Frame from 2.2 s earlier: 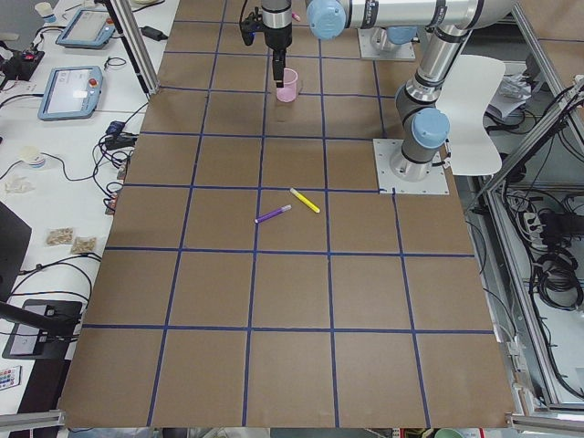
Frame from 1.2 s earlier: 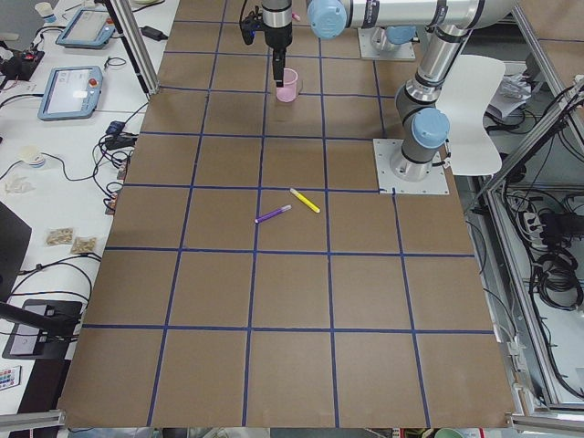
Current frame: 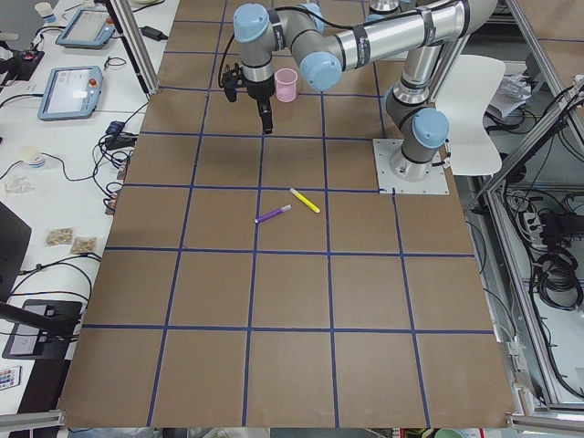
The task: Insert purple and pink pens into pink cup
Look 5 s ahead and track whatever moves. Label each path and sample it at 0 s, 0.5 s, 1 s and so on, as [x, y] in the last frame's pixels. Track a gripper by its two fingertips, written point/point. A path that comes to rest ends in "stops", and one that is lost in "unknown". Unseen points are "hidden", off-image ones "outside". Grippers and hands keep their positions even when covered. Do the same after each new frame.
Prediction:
purple pen: [273, 214] [273, 214] [273, 214] [273, 214] [273, 214] [273, 214] [273, 214] [261, 210] [250, 205] [242, 183] [237, 164]
pink pen: hidden hidden [291, 13] [291, 13] [291, 13] [290, 11] [289, 10] hidden hidden hidden [279, 16]
robot's left gripper: [269, 131]/[265, 110] [267, 180]/[257, 158] [264, 207]/[254, 186] [263, 223]/[252, 203] [264, 227]/[254, 209] [264, 227]/[256, 212] [262, 223]/[260, 219] [254, 221]/[252, 217] [236, 213]/[235, 209] [226, 188]/[225, 184] [222, 167]/[221, 163]
robot's right gripper: outside outside outside/[278, 0] [294, 5]/[280, 10] [295, 11]/[282, 15] [291, 12]/[284, 15] [287, 9]/[284, 10] outside outside outside [280, 13]/[276, 13]

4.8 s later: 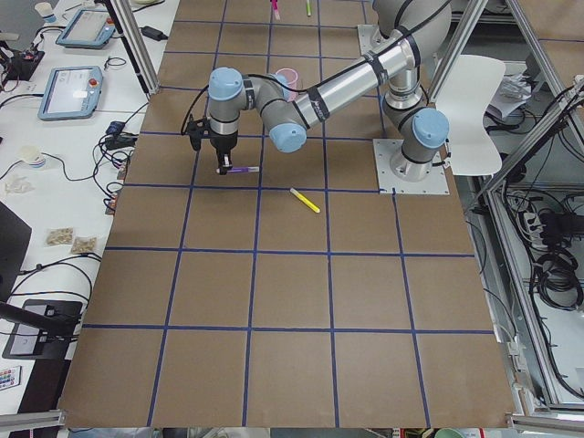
purple pen: [238, 170] [237, 156] [236, 149] [233, 141] [230, 132] [230, 125] [236, 102] [254, 82] [271, 63] [274, 67] [277, 71]
pink pen: [276, 6] [283, 31] hidden hidden hidden hidden hidden hidden [286, 80] stops
robot's left gripper: [223, 174]/[222, 171] [222, 158]/[221, 154] [222, 152]/[221, 149] [220, 143]/[219, 140] [217, 136]/[216, 132] [216, 127]/[215, 124] [222, 100]/[221, 96] [243, 75]/[241, 72] [260, 67]/[258, 64] [265, 69]/[263, 66] [270, 73]/[268, 71]
robot's right gripper: [275, 2]/[271, 2] [286, 30]/[282, 29] [289, 51]/[285, 50] [290, 59]/[286, 59] [290, 63]/[284, 62] [292, 52]/[271, 49] [282, 8]/[262, 0] outside outside outside outside

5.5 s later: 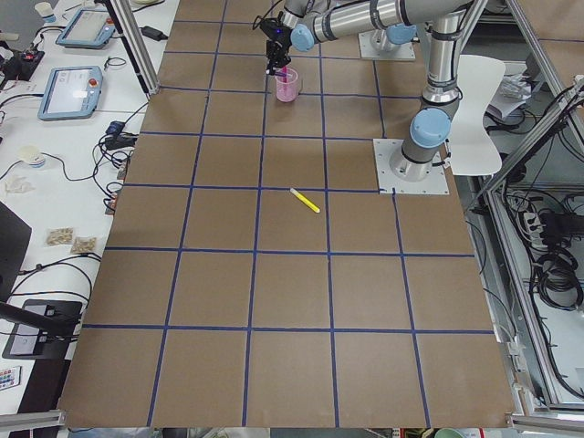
robot's left gripper: [271, 77]/[268, 74] [272, 76]/[269, 73] [274, 78]/[272, 76] [278, 78]/[273, 73] [276, 71]/[265, 58] [263, 77]/[256, 64] [264, 83]/[258, 69] [264, 91]/[261, 74] [275, 93]/[272, 74] [282, 93]/[279, 74] [282, 93]/[279, 74]

